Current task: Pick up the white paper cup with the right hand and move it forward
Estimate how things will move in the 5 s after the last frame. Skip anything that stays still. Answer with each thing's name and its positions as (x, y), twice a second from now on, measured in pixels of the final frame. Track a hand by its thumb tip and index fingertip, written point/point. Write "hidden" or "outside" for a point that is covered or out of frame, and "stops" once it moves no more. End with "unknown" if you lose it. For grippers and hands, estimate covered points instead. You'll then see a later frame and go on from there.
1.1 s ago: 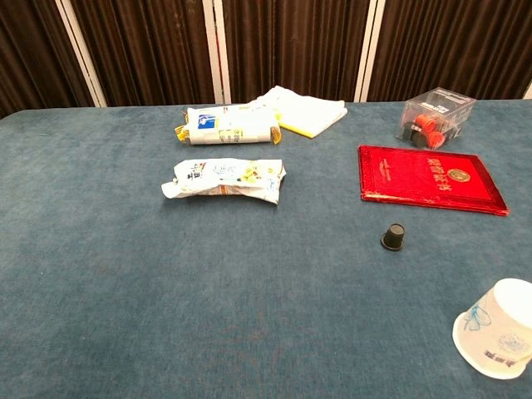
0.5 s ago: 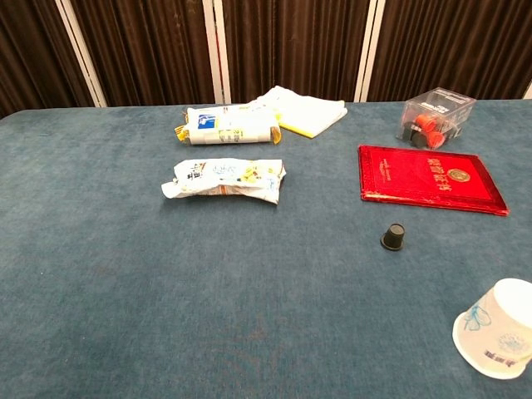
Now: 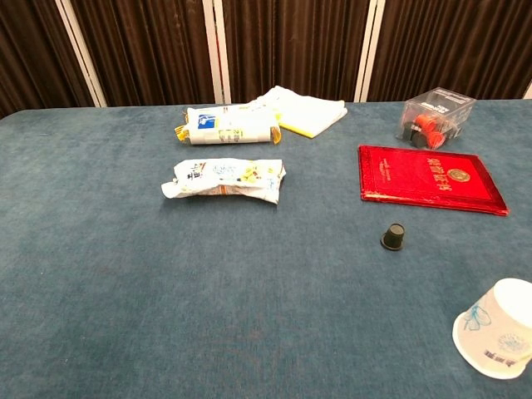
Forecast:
white paper cup: (499, 329) (499, 329) (499, 329) (499, 316) (499, 295) (477, 228) (442, 213) (416, 214) (395, 217) stops
black and white robot hand: outside (530, 303)/(496, 230) (530, 345)/(470, 271) (530, 334)/(474, 275) (530, 309)/(486, 272) (502, 240)/(461, 213) (462, 224)/(429, 199) (443, 228)/(404, 189) (435, 238)/(382, 174) (514, 217)/(455, 145) outside

